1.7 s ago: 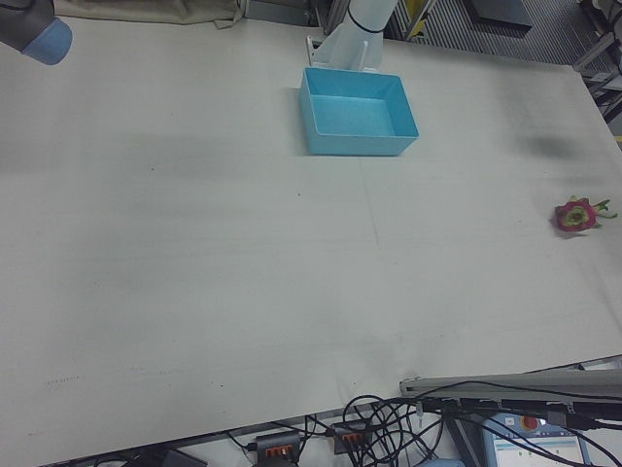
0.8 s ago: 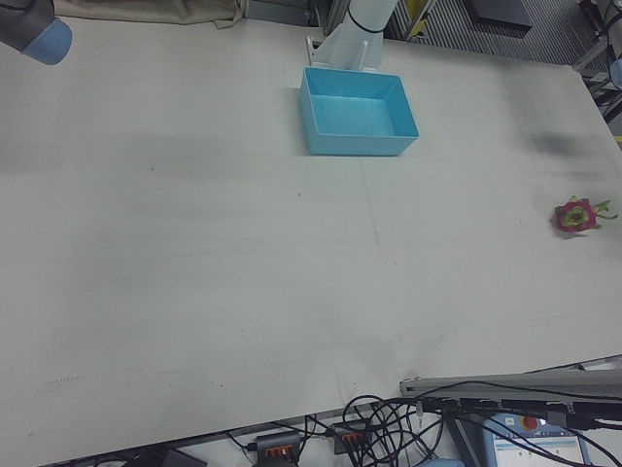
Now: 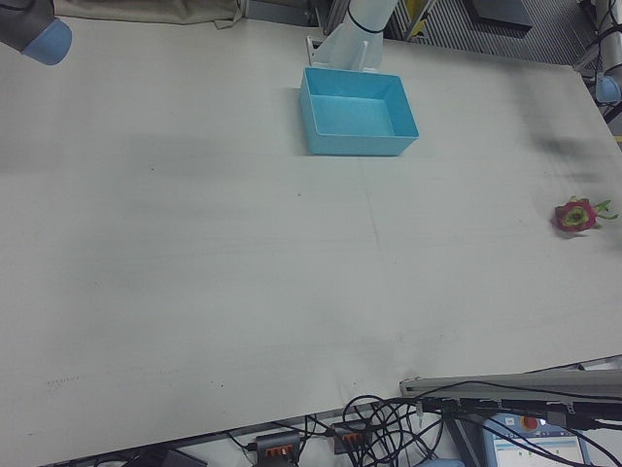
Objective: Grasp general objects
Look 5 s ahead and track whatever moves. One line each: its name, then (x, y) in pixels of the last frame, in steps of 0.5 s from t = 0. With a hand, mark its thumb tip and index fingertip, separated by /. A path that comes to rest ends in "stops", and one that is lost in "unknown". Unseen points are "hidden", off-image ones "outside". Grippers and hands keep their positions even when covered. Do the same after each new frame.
five-fingered robot hand: outside outside outside outside (565, 195)/(615, 250) (570, 187)/(618, 239) (571, 187)/(616, 236) (568, 191)/(609, 238) (558, 192)/(596, 239) (552, 193)/(589, 238) (552, 196)/(586, 235)

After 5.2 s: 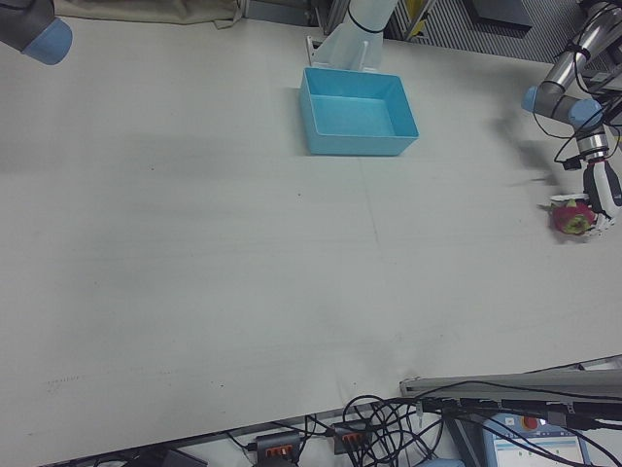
red dragon fruit: (574, 217) (575, 211) (576, 206) (568, 191) (557, 174) (535, 139) (512, 104) (474, 76) (435, 49) (423, 40) (420, 37)
five-fingered robot hand: (551, 197)/(585, 233) (558, 196)/(587, 226) (565, 194)/(589, 219) (563, 176)/(568, 207) (559, 154)/(542, 194) (542, 118)/(516, 155) (524, 83)/(490, 115) (489, 66)/(452, 87) (454, 50)/(414, 60) (442, 44)/(401, 51) (439, 43)/(399, 48)

